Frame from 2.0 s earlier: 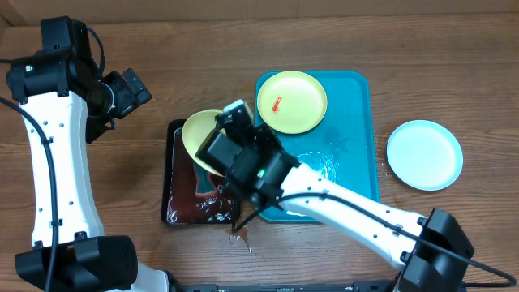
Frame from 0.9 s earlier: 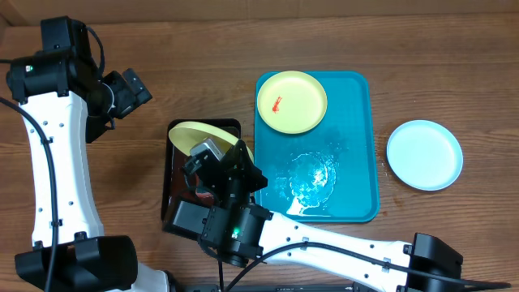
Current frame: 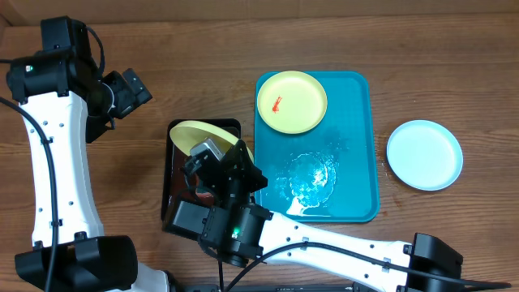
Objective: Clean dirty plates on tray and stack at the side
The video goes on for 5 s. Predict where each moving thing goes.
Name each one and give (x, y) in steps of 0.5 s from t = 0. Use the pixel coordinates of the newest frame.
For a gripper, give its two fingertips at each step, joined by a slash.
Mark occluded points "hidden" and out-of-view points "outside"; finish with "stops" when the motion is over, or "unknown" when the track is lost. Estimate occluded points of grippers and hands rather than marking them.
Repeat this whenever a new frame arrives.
yellow plate: (211, 146) (280, 118) (350, 90) (404, 122) (419, 147) (425, 154) stops
yellow plate: (292, 102) (292, 102) (292, 102) (292, 102) (292, 102) (292, 102) (292, 102) (293, 110) (305, 125) (313, 144) (307, 163)
robot's left gripper: (108, 128)/(145, 99) (108, 128)/(145, 99) (108, 128)/(145, 99) (108, 128)/(145, 99) (108, 128)/(145, 99) (108, 128)/(145, 99) (108, 128)/(145, 99) (108, 128)/(145, 99) (108, 128)/(145, 99) (109, 127)/(146, 99) (144, 132)/(183, 111)
robot's right gripper: (248, 142)/(248, 142) (256, 135)/(256, 135) (354, 98)/(354, 98) (456, 157)/(456, 157) (443, 173)/(449, 181) (404, 113)/(420, 121) (314, 94)/(339, 93) (326, 109)/(326, 109) (360, 117)/(360, 117) (347, 159)/(347, 159) (341, 174)/(355, 175)

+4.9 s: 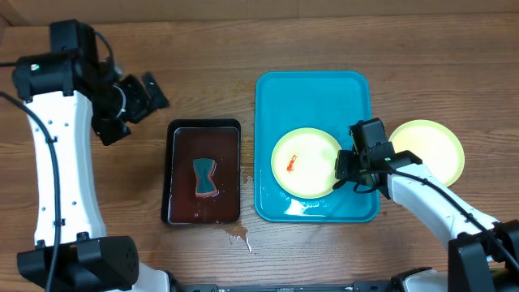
green and red sponge: (205, 178) (205, 181) (206, 183) (207, 184) (207, 183) (206, 190) (199, 157) (196, 148) (195, 146) (230, 128) (288, 150)
robot's left gripper: (132, 131)/(168, 104) (175, 150)/(214, 141) (199, 190)/(212, 185) (202, 193)/(205, 192) (193, 174)/(209, 170) (201, 186)/(201, 186) (194, 149)/(194, 149) (192, 141)/(193, 141) (193, 140)/(193, 140) (225, 121)/(225, 121) (301, 145)/(301, 145)
robot's right gripper: (338, 166)/(350, 168) (347, 154)/(363, 155) (350, 156)/(366, 158) (350, 156)/(366, 158) (350, 157)/(370, 160) (351, 158)/(375, 163) (341, 159)/(362, 161) (338, 167)/(340, 167) stops

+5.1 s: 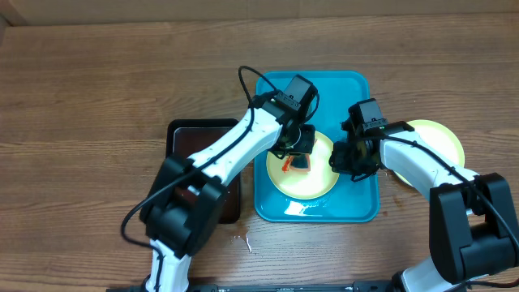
yellow plate: (303, 164) (303, 164) (303, 166) (303, 166) (303, 165) (302, 165) (302, 165) (302, 162) (300, 155) (298, 149) (225, 147)
green and red sponge: (300, 157) (297, 156) (298, 165) (301, 170) (313, 169) (308, 167) (280, 156) (253, 157) (228, 167) (203, 177) (203, 177)
robot's left gripper: (300, 150)/(300, 150) (277, 152)/(277, 152) (311, 164)/(311, 164) (270, 155)/(270, 155) (311, 153)/(311, 153) (320, 178)/(320, 178) (277, 155)/(278, 155) (219, 136)/(219, 136) (194, 174)/(206, 171) (160, 150)/(197, 132) (116, 137)/(151, 108)
robot's right gripper: (338, 169)/(338, 169) (338, 169)/(338, 169) (339, 171)/(339, 171) (338, 171)/(338, 171) (337, 171)/(337, 171) (338, 171)/(338, 171) (337, 171)/(337, 171) (337, 171)/(337, 171) (338, 172)/(338, 172) (335, 146)/(336, 146) (260, 129)/(260, 129)

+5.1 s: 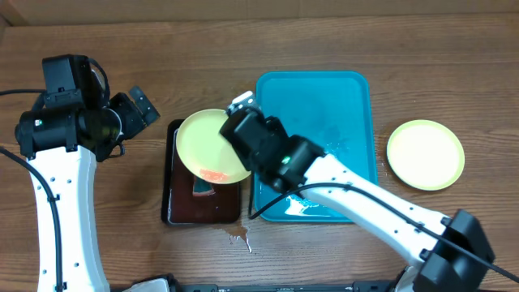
yellow plate: (216, 147) (216, 140) (215, 138) (216, 137) (215, 136) (214, 136) (213, 136) (280, 141) (352, 146) (424, 151) (425, 153)
robot's right gripper: (258, 130)/(258, 130) (255, 130)/(255, 130) (253, 135)/(253, 135) (254, 134)/(254, 134) (253, 134)/(253, 134) (253, 133)/(253, 133) (252, 133)/(252, 133) (276, 122)/(277, 122) (435, 123)/(435, 123) (457, 174)/(459, 177) (417, 128)/(430, 138)

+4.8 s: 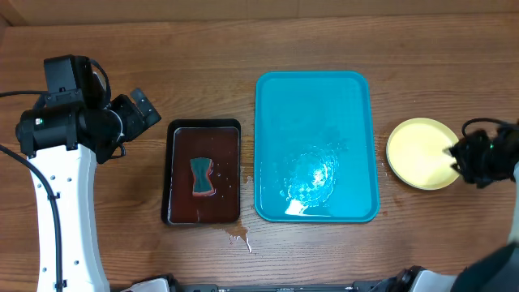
robot's left gripper: (118, 141)/(153, 112) (118, 141)/(153, 112) (118, 141)/(153, 112) (118, 141)/(153, 112) (118, 141)/(153, 113) (118, 141)/(153, 113) (118, 141)/(153, 113) (118, 141)/(153, 113) (120, 128)/(164, 107) (99, 147)/(152, 137) (118, 173)/(166, 167)
robot's right gripper: (443, 150)/(451, 163) (349, 151)/(381, 146) (342, 140)/(374, 125) (382, 160)/(435, 139) (367, 182)/(413, 165) (362, 173)/(406, 157) stops

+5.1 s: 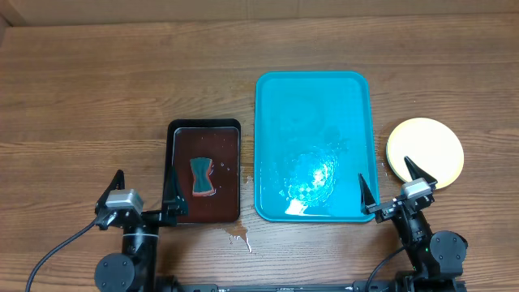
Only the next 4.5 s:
robot's left gripper: (122, 171)/(169, 167) (137, 171)/(179, 166) (140, 174)/(182, 170) stops

